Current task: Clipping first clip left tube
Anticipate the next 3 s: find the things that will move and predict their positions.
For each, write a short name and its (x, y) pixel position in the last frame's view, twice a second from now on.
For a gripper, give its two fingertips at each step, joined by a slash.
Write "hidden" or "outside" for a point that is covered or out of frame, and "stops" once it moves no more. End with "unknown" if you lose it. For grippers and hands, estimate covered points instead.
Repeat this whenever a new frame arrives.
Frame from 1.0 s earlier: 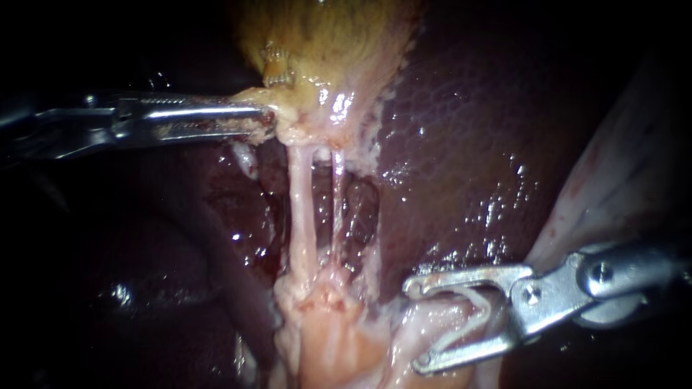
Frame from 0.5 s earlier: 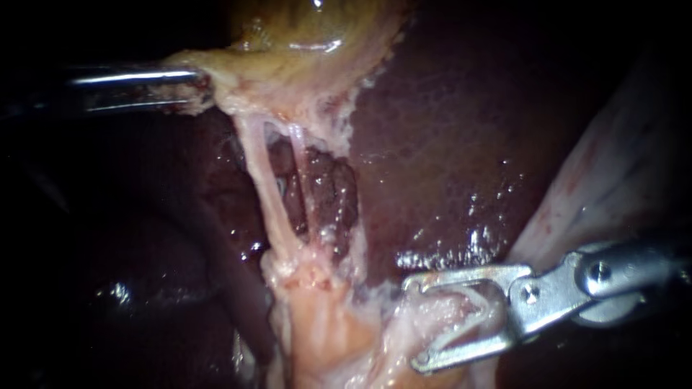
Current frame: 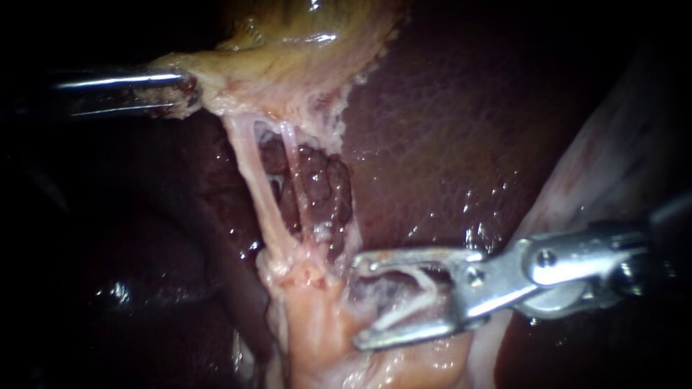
white surgical clip: (402, 294) (359, 265) (317, 235) (277, 238) (265, 291) (263, 289) (258, 283)
left gripper: (196, 79)/(195, 104) (198, 81)/(197, 106) (200, 83)/(199, 108) (203, 85)/(202, 110) (205, 94)/(204, 118) stops
right gripper: (356, 261)/(356, 343) (319, 234)/(313, 309) (283, 207)/(269, 276) (240, 217)/(231, 279) (220, 266)/(216, 336) (217, 270)/(213, 321) (214, 272)/(211, 299)

